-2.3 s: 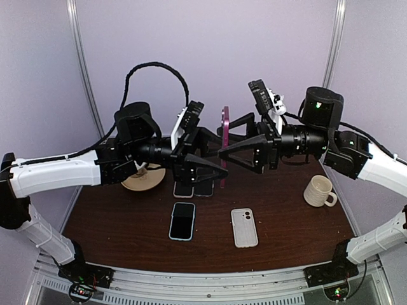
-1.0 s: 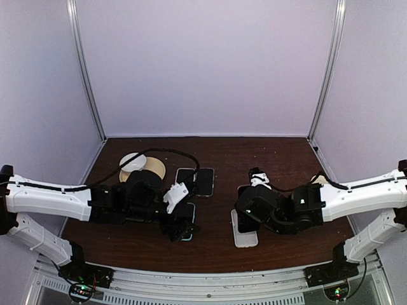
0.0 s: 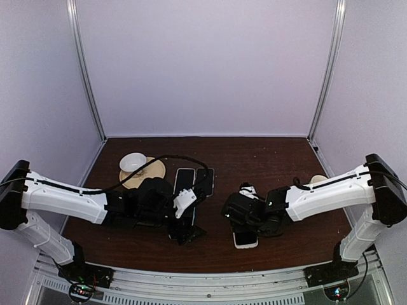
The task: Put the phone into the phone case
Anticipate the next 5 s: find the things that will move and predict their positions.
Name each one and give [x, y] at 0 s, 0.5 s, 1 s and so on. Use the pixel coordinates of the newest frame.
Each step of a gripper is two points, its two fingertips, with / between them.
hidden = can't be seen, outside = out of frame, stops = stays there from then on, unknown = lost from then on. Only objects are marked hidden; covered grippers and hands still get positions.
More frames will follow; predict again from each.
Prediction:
robot's left gripper: [193, 211]/[206, 233] [193, 211]/[206, 233] [193, 212]/[206, 234] [194, 211]/[207, 233] [198, 214]/[211, 235] [209, 222]/[218, 234] [214, 228]/[222, 239] [214, 226]/[222, 235] [209, 218]/[217, 225] [210, 216]/[219, 222] [204, 202]/[215, 210]
robot's right gripper: [234, 219]/[253, 217] [232, 221]/[251, 219] [232, 222]/[251, 220] [228, 224]/[249, 221] [222, 223]/[249, 217] [248, 232]/[257, 230] [249, 238]/[251, 237] [243, 236]/[251, 233] [239, 221]/[246, 219] [241, 222]/[245, 221] [224, 229]/[251, 221]

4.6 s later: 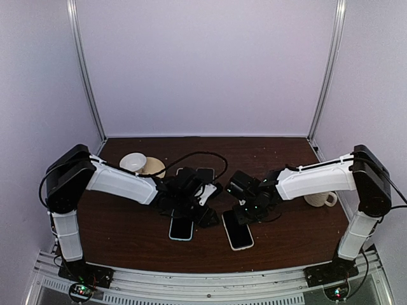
pink phone with black screen: [238, 229] [238, 229] [237, 229] [235, 227] [229, 216] [222, 195] [222, 194] [221, 215] [217, 236] stops
white phone case: [238, 230] [238, 230] [237, 230] [235, 228] [229, 217] [221, 196] [221, 194] [221, 215] [217, 236] stops
robot's left gripper: [209, 216]/[218, 222] [204, 202]/[215, 210] [200, 204]/[212, 213] [200, 202]/[212, 211] [198, 185]/[214, 190] [208, 178]/[213, 179] [217, 187]/[218, 187] [216, 204]/[217, 206] [213, 233]/[212, 237] [213, 233]/[212, 239] [212, 226]/[211, 238]
robot's right gripper: [240, 222]/[245, 220] [224, 229]/[250, 222] [225, 239]/[251, 232] [227, 237]/[246, 232] [216, 218]/[236, 211] [214, 206]/[235, 197] [216, 205]/[237, 196] [223, 219]/[247, 199] [219, 226]/[225, 201] [213, 234]/[214, 224] [214, 233]/[214, 229]

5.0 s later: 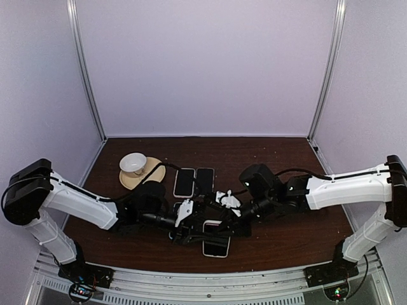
pink phone with black screen: [216, 238] [218, 239] [219, 241] [220, 242] [220, 242] [219, 242] [217, 235] [215, 225] [214, 219] stops
white phone case: [216, 238] [218, 239] [219, 240] [220, 241] [220, 241] [219, 241] [217, 235] [215, 225] [214, 219] stops
robot's left gripper: [212, 226]/[211, 238] [211, 227]/[210, 240] [211, 230]/[210, 238] [213, 231]/[213, 234] [212, 231]/[212, 234] [212, 231]/[212, 233] [213, 228]/[212, 239] [215, 229]/[214, 232] [213, 222]/[212, 225] [214, 215]/[213, 226] [213, 217]/[213, 220]
robot's right gripper: [214, 233]/[214, 229] [216, 236]/[216, 231] [216, 238]/[216, 232] [219, 241]/[220, 224] [231, 238]/[234, 227] [224, 235]/[225, 231] [223, 230]/[224, 226] [223, 225]/[224, 210] [222, 213]/[223, 202] [221, 210]/[222, 208] [221, 209]/[223, 197]

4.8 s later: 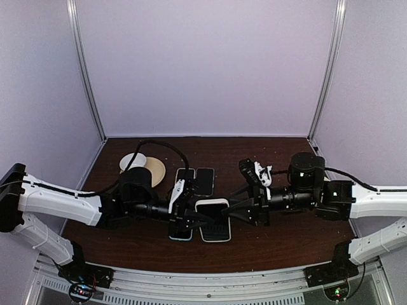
pink phone with black screen: [214, 220] [214, 221] [215, 222] [215, 223] [215, 217] [211, 218] [208, 224] [209, 225] [206, 224] [202, 221] [201, 220]
white phone case: [214, 220] [214, 221] [215, 222] [215, 223] [215, 217] [211, 218] [208, 224] [209, 225] [206, 224] [202, 221] [201, 220]
robot's left gripper: [213, 218]/[213, 220] [213, 218]/[213, 221] [211, 211]/[211, 212] [211, 210]/[211, 213] [195, 185]/[208, 208] [154, 185]/[175, 195] [151, 190]/[173, 200] [151, 190]/[173, 200] [151, 191]/[173, 200] [150, 191]/[172, 200] [145, 188]/[167, 198]
robot's right gripper: [222, 213]/[223, 201] [217, 205]/[217, 204] [219, 209]/[219, 207] [223, 221]/[224, 215] [224, 211]/[225, 211] [215, 215]/[216, 216] [214, 214]/[221, 218] [215, 230]/[226, 231] [209, 226]/[215, 227] [204, 226]/[212, 226] [221, 196]/[244, 198]

